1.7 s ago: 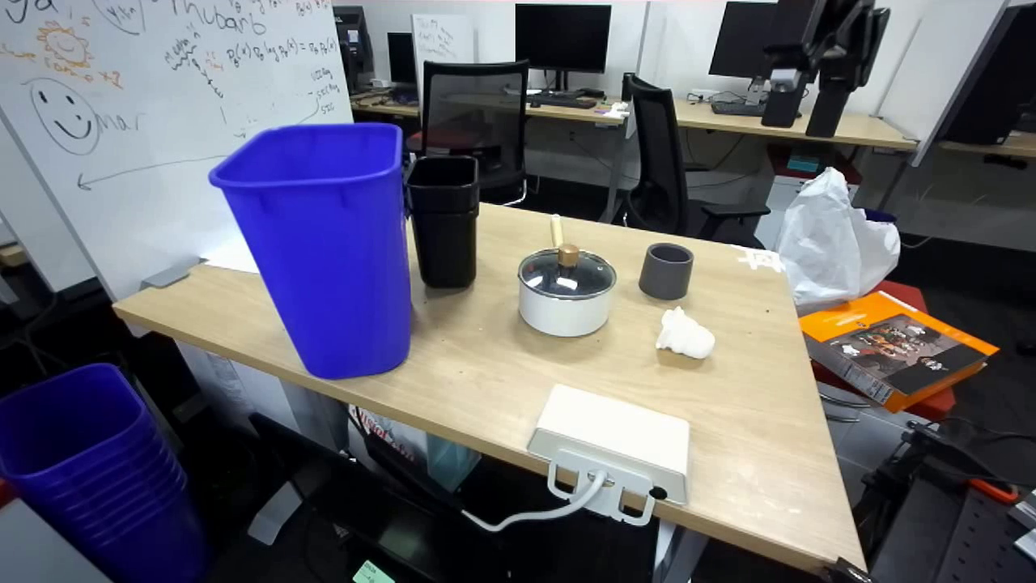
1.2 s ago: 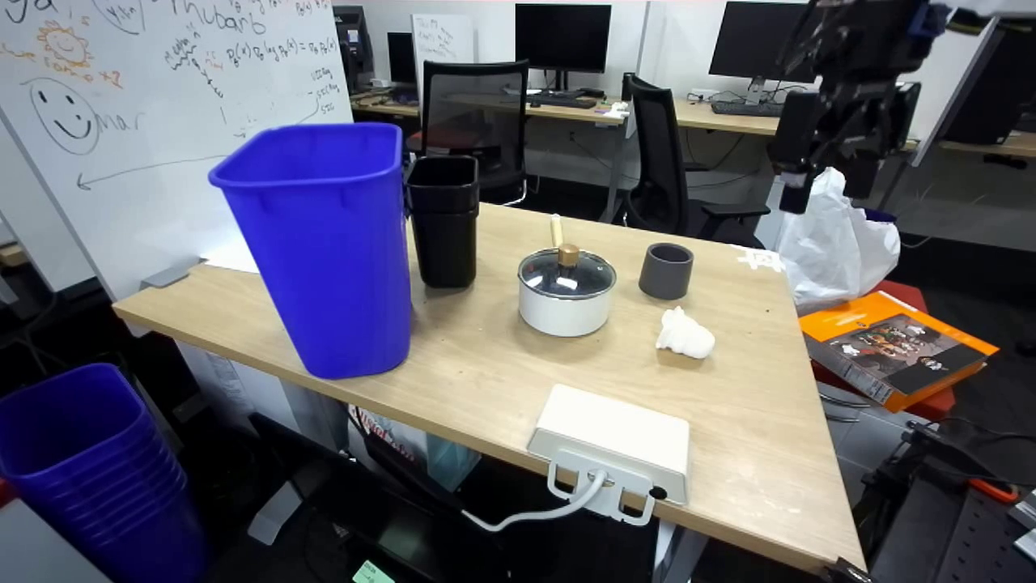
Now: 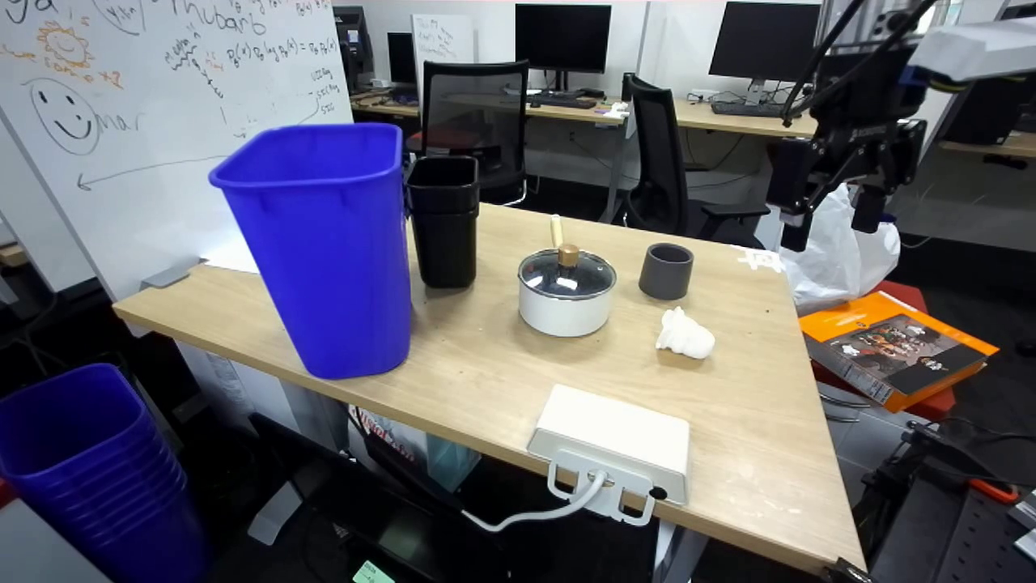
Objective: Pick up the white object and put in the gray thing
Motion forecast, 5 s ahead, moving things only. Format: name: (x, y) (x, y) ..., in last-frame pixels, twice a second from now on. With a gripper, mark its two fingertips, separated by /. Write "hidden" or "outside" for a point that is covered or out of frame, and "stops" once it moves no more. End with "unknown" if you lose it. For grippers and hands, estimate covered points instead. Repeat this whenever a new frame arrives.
gripper: (857, 229)/(794, 246) (849, 239)/(786, 257) (798, 275)/(737, 295) (765, 297)/(704, 318) (756, 298)/(694, 318) (755, 295)/(692, 313) (737, 301)/(673, 313) (713, 311)/(653, 320) (708, 315)/(650, 322) (704, 317)/(655, 321) (678, 309)/(659, 310)

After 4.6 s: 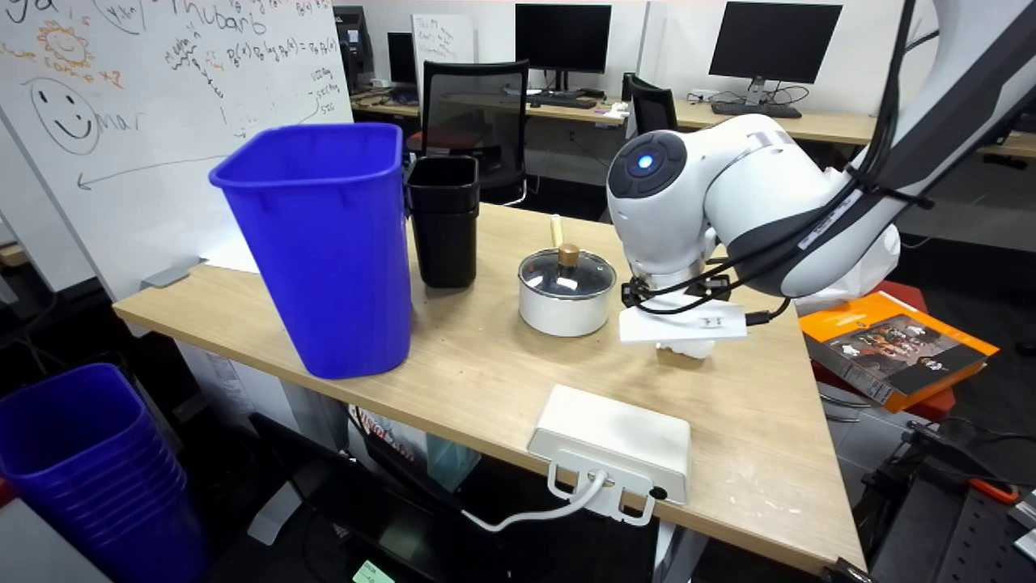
crumpled white tissue: (685, 335) (685, 335) (685, 335) (685, 335) (678, 330) (663, 317) (648, 281) (641, 241) (665, 210) stops
gripper: (700, 316)/(656, 319) (677, 310)/(665, 311) (680, 311)/(672, 312) (679, 312)/(677, 312) (680, 309)/(679, 309) (669, 293)/(668, 293) (650, 253)/(649, 253) (646, 212)/(645, 212) (669, 179)/(668, 178) (702, 173)/(701, 172) (702, 189)/(701, 188)

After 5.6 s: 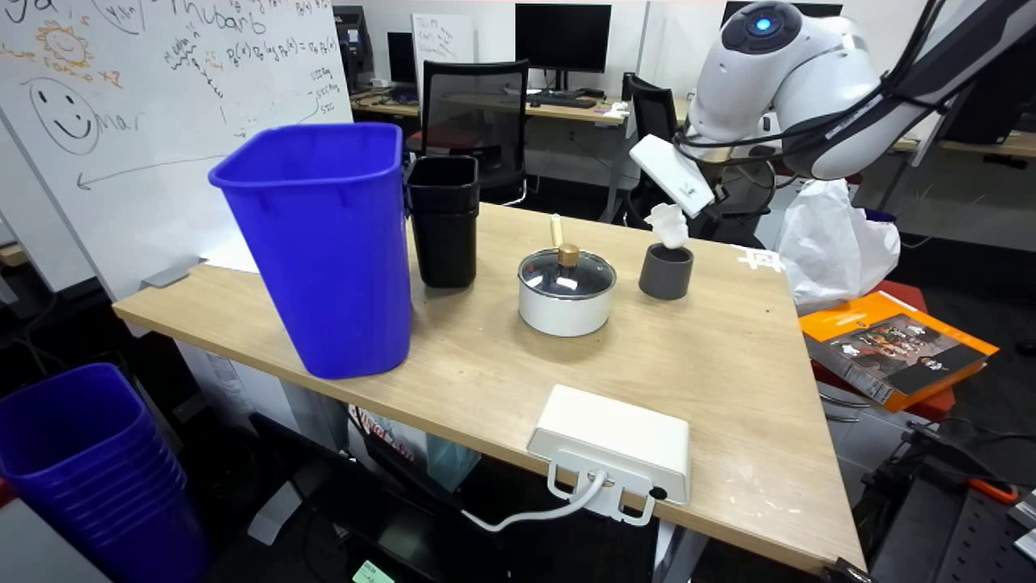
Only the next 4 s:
crumpled white tissue: (667, 225) (661, 195) (662, 205) (663, 219) (667, 230) (665, 236) (665, 236) (663, 242) (661, 247)
gripper: (683, 202)/(683, 202) (681, 172)/(680, 172) (679, 182)/(679, 181) (682, 198)/(681, 197) (685, 208)/(685, 207) (684, 214)/(684, 214) (684, 214)/(683, 213) (686, 199)/(686, 198) (682, 227)/(681, 226)

